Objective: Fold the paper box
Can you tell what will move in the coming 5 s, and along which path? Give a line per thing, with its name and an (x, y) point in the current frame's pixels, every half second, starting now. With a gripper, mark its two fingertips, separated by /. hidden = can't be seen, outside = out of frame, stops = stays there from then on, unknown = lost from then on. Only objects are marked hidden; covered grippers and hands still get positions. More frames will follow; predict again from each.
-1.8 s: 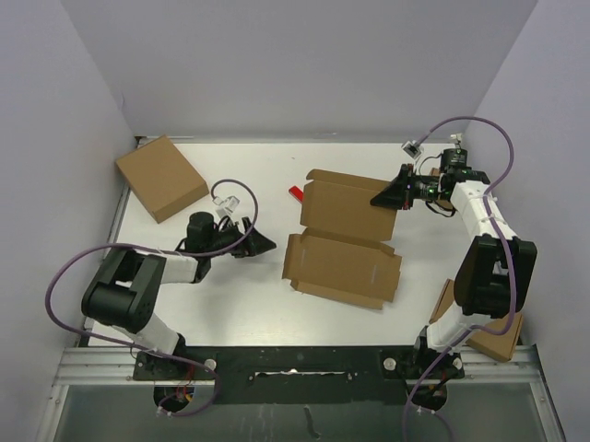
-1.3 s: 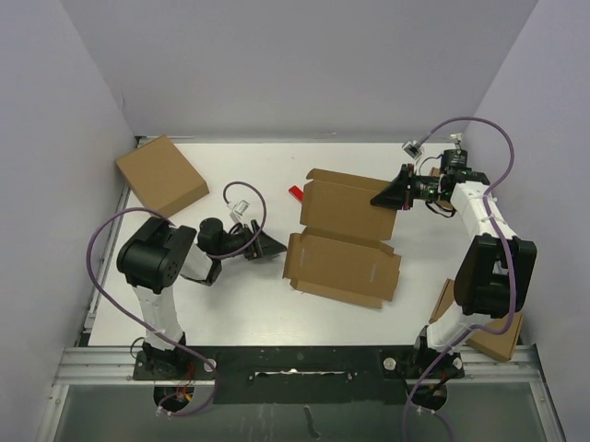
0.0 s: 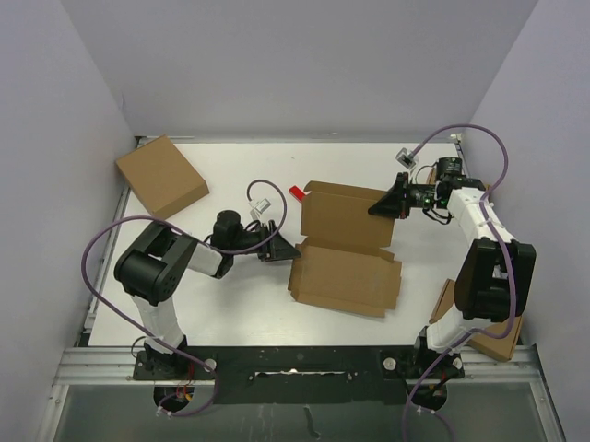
foldable brown cardboard box: (346, 249) (347, 249) (346, 250) (343, 235) (342, 231) (341, 214) (333, 221) stops
robot's left gripper: (295, 255)/(300, 254) (297, 252)/(301, 251) (298, 245)/(301, 243) (284, 239)/(299, 240) (286, 245)/(292, 246) (287, 228)/(289, 229) (279, 225)/(281, 226) (277, 227)/(278, 229) (265, 226)/(280, 239) (238, 220)/(245, 222) (270, 228)/(274, 232)
robot's right gripper: (368, 211)/(369, 210) (368, 210)/(369, 209) (365, 212)/(366, 211) (364, 197)/(365, 196) (364, 195)/(364, 194) (363, 180)/(364, 179) (355, 205)/(356, 204) stops

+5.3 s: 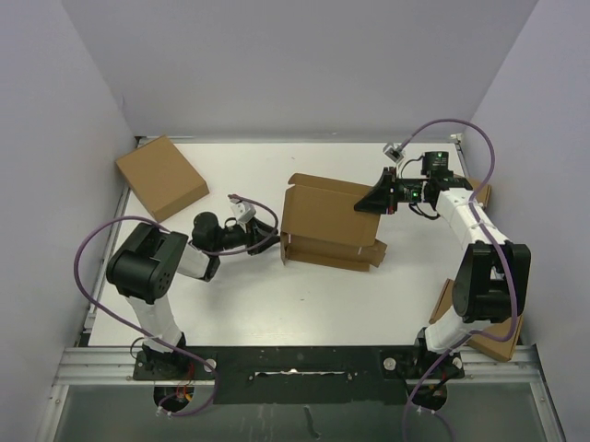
foldable brown cardboard box: (331, 221) (332, 222) (335, 220) (336, 221) (334, 221) (333, 220) (332, 217) (332, 215) (330, 214) (326, 219) (323, 234)
robot's left gripper: (279, 231)/(282, 237) (283, 235)/(287, 243) (288, 235)/(293, 244) (288, 236)/(294, 247) (285, 243)/(288, 252) (292, 240)/(297, 251) (292, 234)/(299, 243) (292, 231)/(298, 237) (292, 230)/(296, 233) (283, 234)/(286, 236) (278, 248)/(282, 250)
robot's right gripper: (353, 207)/(354, 206) (353, 208)/(353, 207) (356, 206)/(356, 205) (356, 207)/(356, 206) (354, 208)/(354, 207) (354, 207)/(354, 206) (354, 205)/(354, 204) (353, 203)/(353, 202) (351, 197)/(351, 197) (349, 183)/(350, 183) (346, 202)/(347, 202)

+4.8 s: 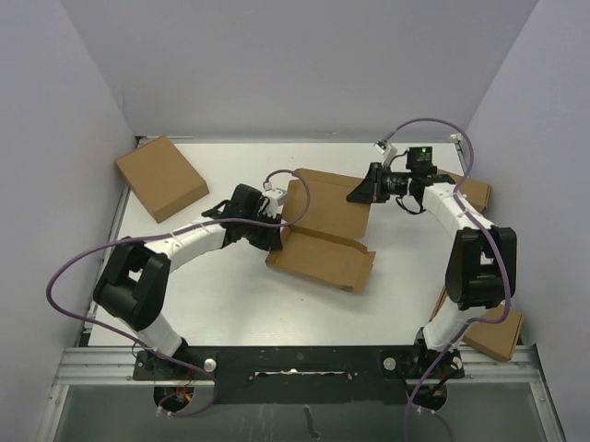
foldable brown cardboard box: (324, 231) (322, 238) (319, 244) (317, 247) (317, 246) (318, 245) (328, 242) (347, 237) (354, 237) (344, 243) (341, 247)
robot's left gripper: (278, 245)/(282, 247) (277, 253)/(279, 254) (273, 254)/(278, 257) (272, 251)/(280, 255) (271, 252)/(273, 253) (268, 250)/(275, 254) (260, 226)/(281, 235) (247, 217)/(264, 216) (280, 201)/(295, 209) (291, 186)/(301, 199) (306, 196)/(312, 203)
robot's right gripper: (347, 199)/(348, 199) (344, 207)/(345, 207) (341, 213)/(342, 213) (336, 214)/(337, 213) (336, 214)/(337, 214) (336, 214)/(337, 213) (344, 212)/(345, 211) (379, 205)/(379, 205) (380, 208)/(380, 207) (363, 213)/(364, 212) (360, 216)/(360, 215)

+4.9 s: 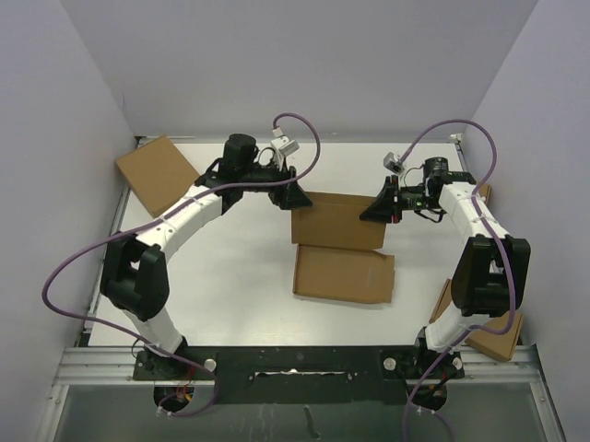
foldable brown cardboard box: (341, 247) (341, 248) (332, 244) (323, 241) (320, 239) (320, 238) (321, 237) (322, 236) (321, 235) (319, 233) (318, 231)
robot's left gripper: (305, 194)/(312, 203) (309, 205)/(310, 207) (308, 210)/(309, 211) (283, 224)/(284, 225) (274, 219)/(275, 221) (274, 218)/(275, 219) stops
robot's right gripper: (360, 216)/(360, 215) (359, 217)/(359, 215) (359, 220)/(360, 211) (372, 231)/(382, 216) (365, 244)/(377, 234) (360, 232)/(367, 208) (357, 234)/(362, 211) (354, 233)/(356, 219) (349, 235)/(350, 228) (341, 241)/(342, 226) (348, 242)/(350, 226)

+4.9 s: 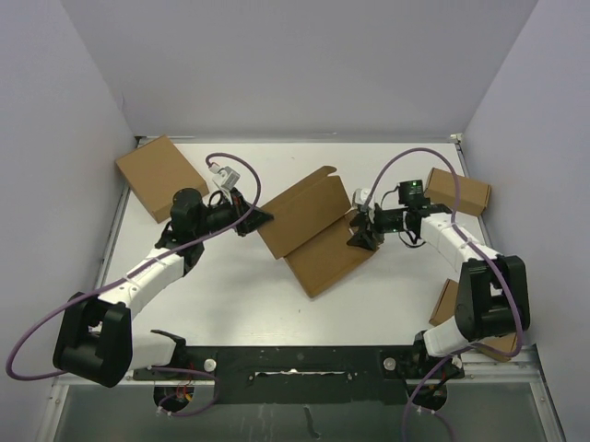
foldable brown cardboard box: (318, 231) (316, 231) (315, 231) (312, 230) (313, 233) (314, 235) (315, 237) (317, 226) (318, 207) (317, 216) (319, 220)
robot's left gripper: (272, 214)/(273, 215) (268, 216)/(269, 217) (268, 216)/(269, 217) (269, 216)/(270, 217) (269, 215)/(270, 216) (271, 220)/(272, 221) (271, 221)/(272, 222) (272, 213)/(272, 214) (283, 188)/(284, 189) (288, 194)/(289, 195) (288, 194)/(289, 195)
robot's right gripper: (347, 242)/(349, 225) (375, 236)/(376, 235) (375, 248)/(375, 246) (366, 246)/(367, 244) (349, 257)/(350, 256) (372, 234)/(378, 224) (368, 233)/(374, 227) (369, 224)/(369, 223) (362, 210)/(363, 209) (352, 220)/(353, 219) (352, 220)/(355, 216)

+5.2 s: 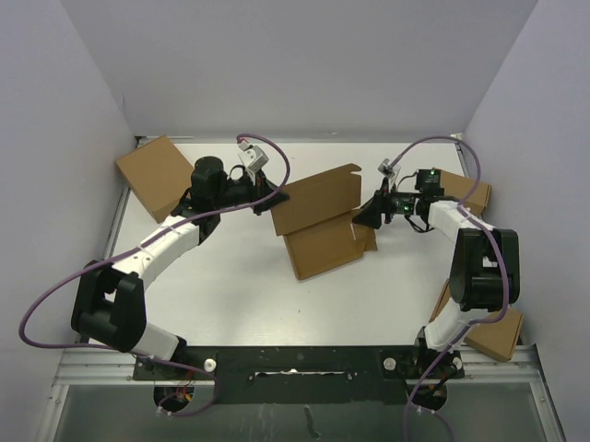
foldable brown cardboard box: (322, 222) (322, 222) (321, 223) (321, 223) (320, 223) (318, 225) (317, 228) (321, 230) (324, 230) stops
robot's left gripper: (289, 195)/(290, 196) (289, 195)/(290, 197) (290, 194)/(290, 196) (290, 195)/(291, 197) (290, 196)/(291, 197) (289, 199)/(290, 201) (287, 203)/(288, 204) (288, 209)/(289, 210) (288, 213)/(289, 214) stops
robot's right gripper: (353, 219)/(360, 210) (384, 206)/(386, 204) (372, 225)/(373, 223) (360, 231)/(363, 227) (354, 232)/(357, 228) (348, 236)/(352, 232) (347, 233)/(349, 231) (350, 232)/(352, 231) (355, 231)/(357, 229) (354, 233)/(359, 228) (358, 238)/(363, 231)

